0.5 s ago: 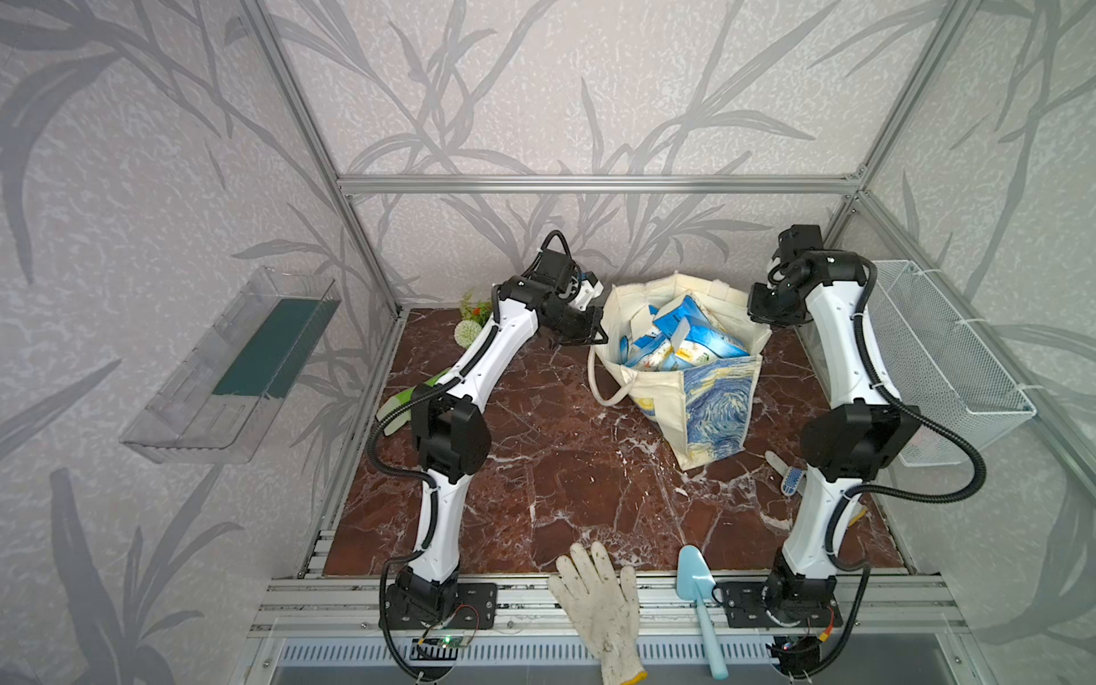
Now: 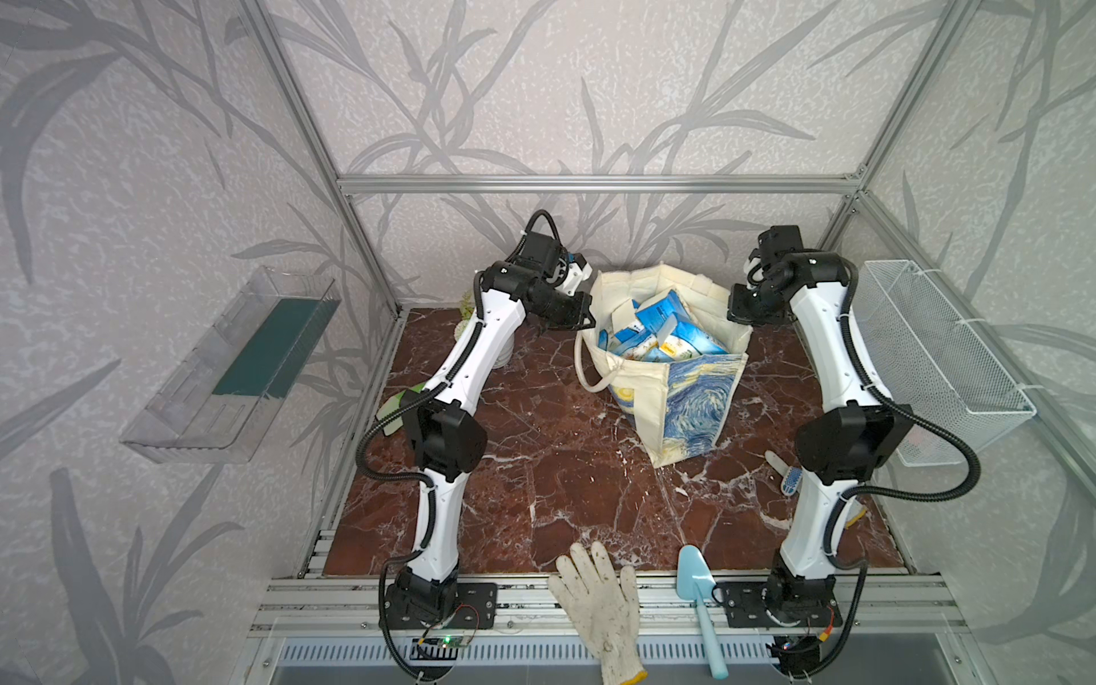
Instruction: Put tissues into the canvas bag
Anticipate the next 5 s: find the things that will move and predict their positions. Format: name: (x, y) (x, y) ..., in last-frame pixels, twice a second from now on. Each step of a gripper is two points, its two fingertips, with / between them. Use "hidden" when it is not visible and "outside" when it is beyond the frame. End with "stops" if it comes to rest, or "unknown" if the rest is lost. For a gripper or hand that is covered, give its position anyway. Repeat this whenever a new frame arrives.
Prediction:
cream canvas bag with blue print: (666, 356) (649, 354) (632, 352) stops
robot's left gripper: (592, 323)/(593, 323) (557, 311)/(558, 311) (551, 309)/(562, 309) (535, 312)/(566, 314) (511, 291)/(552, 298) (439, 320)/(485, 321) (421, 388)/(467, 386) (418, 421)/(462, 415) (428, 415)/(468, 408) stops
robot's right gripper: (732, 318)/(734, 319) (696, 315)/(698, 315) (695, 311)/(698, 311) (688, 296)/(706, 299) (692, 277)/(727, 282) (734, 278)/(782, 284) (738, 331)/(786, 335) (728, 384)/(773, 385) (725, 401)/(769, 400) (724, 404)/(768, 403) (713, 403)/(755, 399)

